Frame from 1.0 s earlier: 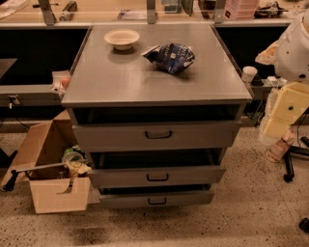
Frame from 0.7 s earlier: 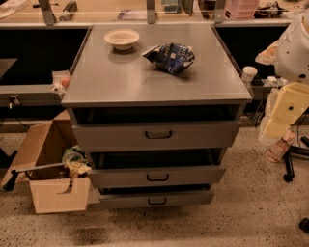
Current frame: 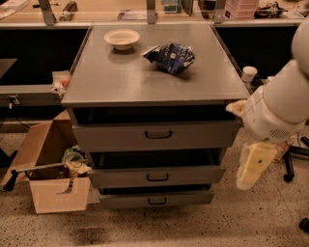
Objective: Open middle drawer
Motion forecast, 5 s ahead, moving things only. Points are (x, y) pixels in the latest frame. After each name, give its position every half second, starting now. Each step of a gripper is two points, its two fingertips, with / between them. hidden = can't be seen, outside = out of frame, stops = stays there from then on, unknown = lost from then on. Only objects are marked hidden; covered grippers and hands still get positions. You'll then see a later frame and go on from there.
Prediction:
gray drawer with black handle: (156, 168) (156, 168) (156, 168) (156, 168) (156, 168) (156, 168) (156, 168) (156, 168) (156, 168) (157, 172) (157, 176)
robot gripper: (227, 108)/(243, 186) (200, 158)/(217, 228) (191, 179)/(210, 241) (187, 177)/(202, 236) (186, 172)/(197, 223) (187, 165)/(194, 211) (187, 161)/(192, 204) (188, 159)/(191, 198) (187, 161)/(189, 191) (180, 170)/(182, 184) (177, 177)/(178, 187)

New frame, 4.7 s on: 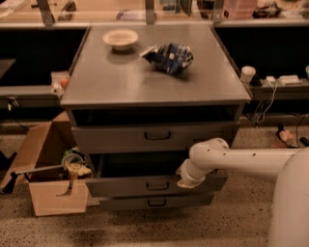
gray drawer with black handle: (156, 174) (157, 177) (157, 178) (157, 178) (157, 178) (158, 178) (158, 179) (158, 182) (159, 187) (159, 189) (159, 189)
robot gripper: (177, 173)/(179, 184) (176, 179)/(178, 188) (176, 177)/(179, 195) (175, 171)/(181, 203) (175, 165)/(183, 210) (174, 173)/(182, 210) (173, 180)/(180, 210) (173, 190)/(178, 210) (174, 198)/(179, 213) (175, 203)/(180, 217) (175, 203)/(180, 219)

